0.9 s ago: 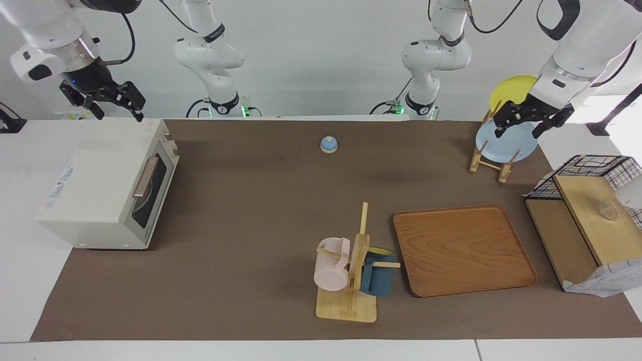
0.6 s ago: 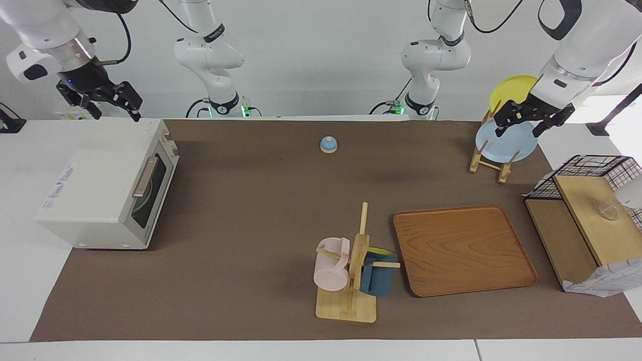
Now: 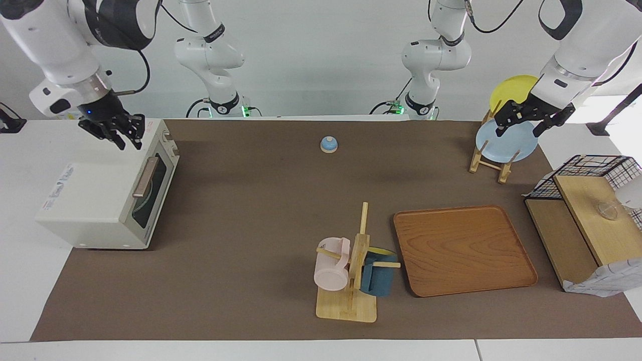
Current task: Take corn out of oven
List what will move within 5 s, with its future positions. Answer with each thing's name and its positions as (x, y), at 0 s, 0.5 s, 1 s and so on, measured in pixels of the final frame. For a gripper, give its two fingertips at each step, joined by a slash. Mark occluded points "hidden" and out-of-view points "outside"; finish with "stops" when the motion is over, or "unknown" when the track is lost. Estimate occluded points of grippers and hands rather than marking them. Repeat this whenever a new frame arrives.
oven door with glass window: (151, 188) (151, 188) (155, 188) (169, 193) (178, 198) (182, 202) stops
light green plate: hidden hidden (138, 196) (138, 196) (138, 196) (144, 197) (150, 198) (151, 199) (159, 204) (271, 188) (329, 202)
yellow corn cob: hidden hidden hidden (135, 195) (135, 195) (141, 196) (149, 198) (150, 199) (153, 201) (253, 190) (319, 202)
robot's right gripper: (123, 147)/(139, 147) (142, 175)/(143, 175) (150, 179)/(151, 179) (192, 200)/(192, 200) (201, 209)/(201, 209) (201, 211)/(205, 211) (180, 200)/(192, 200) (176, 201)/(188, 200) (186, 194)/(188, 194) (303, 182)/(304, 182) (361, 202)/(365, 203)

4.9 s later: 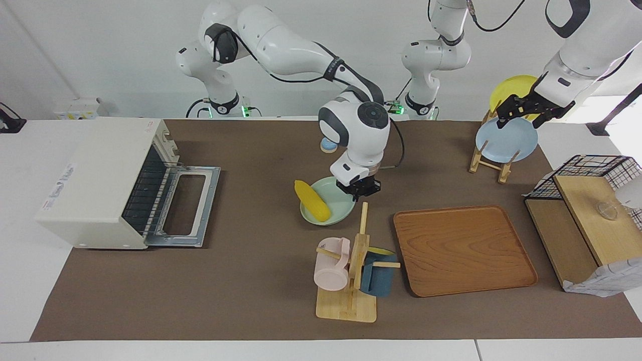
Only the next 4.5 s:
oven door with glass window: (185, 206) (185, 206) (185, 206) (185, 206) (185, 206) (181, 201) (154, 188) stops
yellow corn cob: (312, 201) (337, 204) (345, 202) (345, 202) (345, 202) (361, 201) (440, 220) (447, 231) (452, 240) (461, 239)
robot's left gripper: (501, 125)/(534, 124) (498, 130)/(530, 128) (389, 167)/(415, 159) (350, 199)/(371, 187) (339, 209)/(358, 198) (352, 208)/(363, 201) (435, 225)/(448, 221) (434, 246)/(452, 243) (485, 204)/(515, 196) (502, 137)/(535, 132)
robot's right gripper: (355, 200)/(355, 200) (335, 194)/(355, 198) (239, 204)/(254, 204) (220, 202)/(220, 202) (214, 203)/(215, 203) (208, 199)/(208, 199) (150, 178)/(152, 178) (117, 138)/(144, 137) (95, 125)/(133, 125) (99, 119)/(136, 119)

